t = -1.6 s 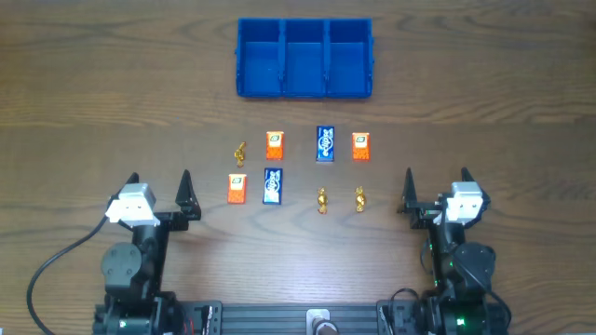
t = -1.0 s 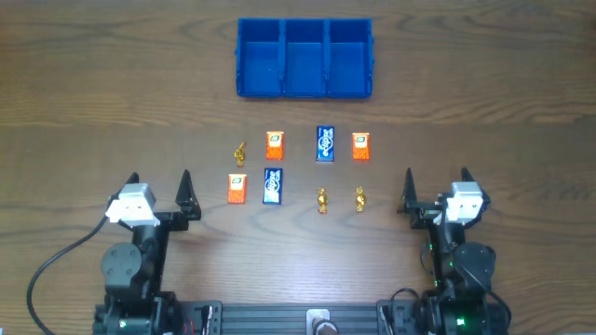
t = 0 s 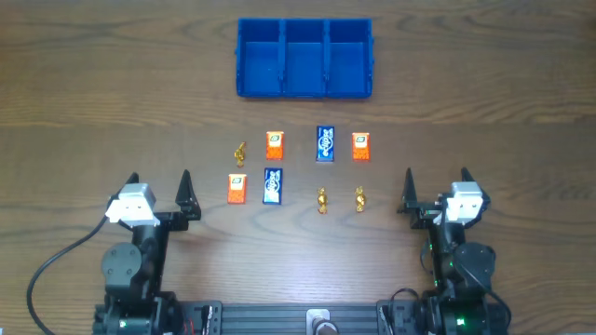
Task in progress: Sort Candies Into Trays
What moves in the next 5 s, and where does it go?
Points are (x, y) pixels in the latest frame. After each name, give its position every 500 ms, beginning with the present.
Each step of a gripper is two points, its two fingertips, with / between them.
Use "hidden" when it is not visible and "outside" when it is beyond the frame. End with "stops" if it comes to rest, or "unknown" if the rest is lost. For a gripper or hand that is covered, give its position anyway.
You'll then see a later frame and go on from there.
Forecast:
orange Tic Tac box: (237, 189) hidden hidden hidden hidden hidden hidden (257, 65) hidden (259, 72) (259, 72)
robot's left gripper: (138, 172)/(186, 171) (154, 175)/(202, 177) (203, 181)/(247, 181) (214, 191)/(255, 190) (228, 189)/(245, 189) (235, 139)/(250, 138) (250, 41)/(266, 40) (244, 40)/(264, 39) (251, 65)/(292, 64) (261, 147)/(296, 147) (274, 148)/(287, 148)

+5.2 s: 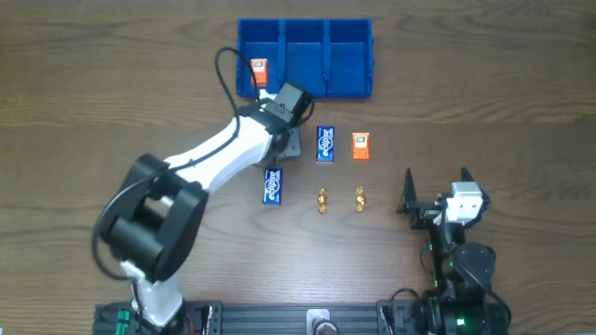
orange Tic Tac box: (360, 146) (360, 146) (360, 146) (360, 146) (360, 146) (361, 147) hidden hidden (258, 69) (253, 75) (250, 79)
robot's left gripper: (273, 142)/(286, 142) (246, 31)/(262, 29) (252, 53)/(272, 53) (293, 55)/(334, 57) (348, 141)/(381, 144) (360, 144)/(372, 144) (337, 87)/(351, 87) (252, 42)/(267, 40) (251, 51)/(266, 49) (236, 42)/(272, 39) (104, 60)/(168, 55)

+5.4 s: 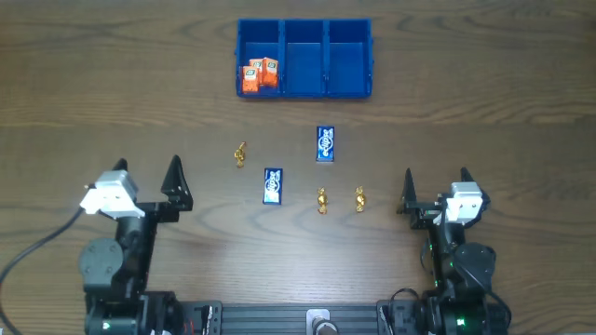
robot's left gripper: (126, 157)/(177, 155) (138, 172)/(185, 170) stops
robot's right gripper: (410, 170)/(460, 168) (410, 170)/(460, 168) (410, 170)/(460, 168) (411, 168)/(463, 167) (398, 144)/(447, 143) (282, 152)/(326, 144) (257, 191)/(300, 187) (259, 183)/(297, 183) (270, 183)/(284, 183) (266, 125)/(281, 124) (293, 13)/(310, 13)

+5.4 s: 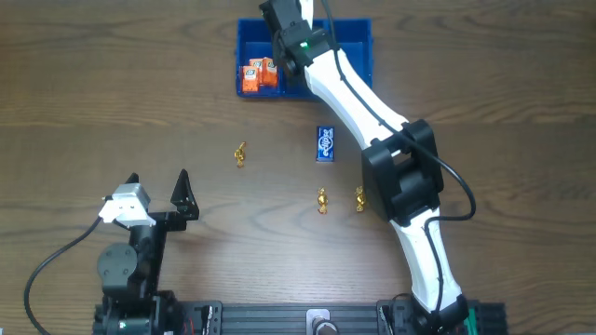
blue Eclipse mint pack: (325, 144) (325, 144) (325, 144) (325, 144) hidden hidden hidden hidden hidden (315, 73) (315, 73)
robot's right gripper: (289, 41)/(310, 41) (289, 69)/(332, 66) (302, 140)/(342, 143) (315, 145)/(338, 147) (321, 145)/(330, 146) (300, 67)/(312, 68) (299, 44)/(310, 44) (290, 43)/(319, 44) (227, 94)/(265, 85) (224, 142)/(259, 137) (229, 159)/(255, 157)

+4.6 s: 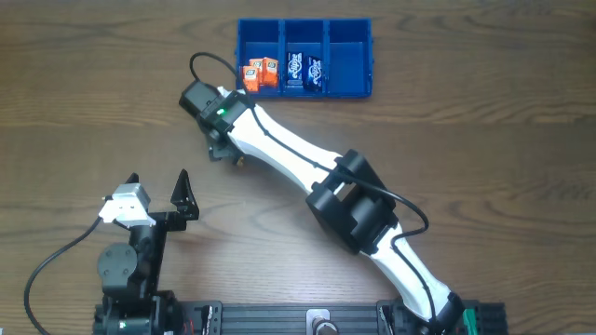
gold-wrapped candy: (240, 154) hidden hidden hidden hidden hidden (341, 84) hidden (339, 85) stops
robot's right gripper: (226, 148)/(260, 144) (231, 159)/(253, 157) (237, 156)/(245, 155) (241, 152)/(247, 152) (316, 56)/(323, 57) (343, 46)/(352, 47) (337, 56)/(364, 58) (303, 126)/(339, 125) (307, 186)/(340, 186) (312, 201)/(341, 200) (316, 200)/(333, 200)

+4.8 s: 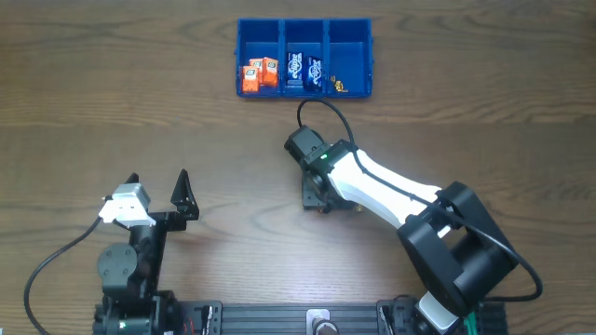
gold-wrapped candy: (322, 200) (322, 198) hidden hidden hidden (360, 63) (360, 63) (360, 63) hidden hidden (360, 63)
robot's right gripper: (315, 200)/(336, 200) (321, 199)/(327, 199) (330, 141)/(337, 141) (348, 37)/(355, 38) (335, 50)/(368, 51) (335, 158)/(371, 158) (350, 197)/(379, 198) (355, 200)/(370, 201) (354, 191)/(361, 191) (358, 40)/(368, 41) (335, 38)/(365, 40)

